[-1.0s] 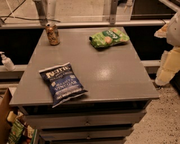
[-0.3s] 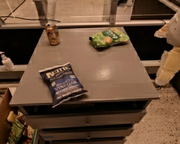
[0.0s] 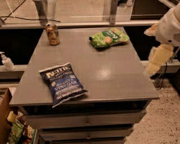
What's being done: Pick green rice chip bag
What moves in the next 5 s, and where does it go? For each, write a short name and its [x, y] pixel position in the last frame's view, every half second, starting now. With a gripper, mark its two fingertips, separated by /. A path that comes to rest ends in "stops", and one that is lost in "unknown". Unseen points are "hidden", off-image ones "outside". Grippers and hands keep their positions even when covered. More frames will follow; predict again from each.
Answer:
robot gripper: [147, 74]/[145, 33] [140, 74]/[139, 37] [137, 69]/[138, 33] [130, 58]/[135, 25] [124, 54]/[131, 23] [120, 52]/[128, 24] [118, 52]/[126, 23] [115, 52]/[124, 23] [113, 49]/[125, 21] [108, 49]/[120, 22] [103, 50]/[114, 24]

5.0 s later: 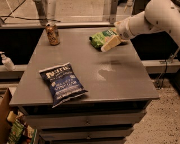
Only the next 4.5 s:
green rice chip bag: [109, 38] [109, 38] [109, 38] [109, 38] [108, 37] [107, 36] [107, 35] [107, 33] [108, 30] [107, 27]
robot gripper: [103, 50]/[114, 24] [99, 49]/[111, 24] [98, 48]/[108, 26] [98, 47]/[107, 28] [99, 45]/[106, 30] [100, 44]/[105, 33] [101, 38]/[104, 30] [103, 29]/[104, 25] [105, 23]/[105, 21] [105, 20]/[105, 17]

